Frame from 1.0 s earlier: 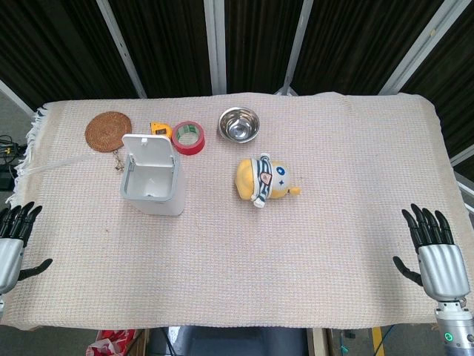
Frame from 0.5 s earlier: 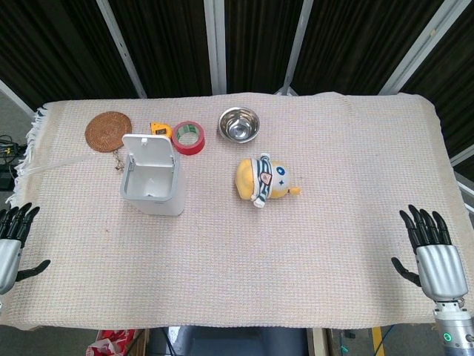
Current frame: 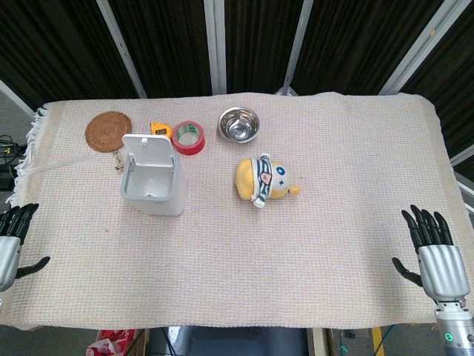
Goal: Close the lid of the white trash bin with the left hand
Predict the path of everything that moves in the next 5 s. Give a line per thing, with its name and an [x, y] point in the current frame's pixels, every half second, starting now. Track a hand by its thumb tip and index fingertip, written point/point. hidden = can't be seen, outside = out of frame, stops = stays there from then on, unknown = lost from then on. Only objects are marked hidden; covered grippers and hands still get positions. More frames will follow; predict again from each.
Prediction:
white trash bin lid: [149, 150] [149, 150] [149, 150] [149, 150] [148, 152] [148, 159] [149, 168] [151, 174] stops
left robot hand: [49, 258]/[38, 205] [56, 192]/[61, 154] [99, 153]/[113, 125] [133, 145]/[144, 126] [125, 151]/[136, 136] [118, 166]/[130, 152] [121, 182]/[134, 168] [130, 193]/[144, 180] [137, 195]/[151, 183] [138, 193]/[151, 180] [131, 201]/[140, 167]

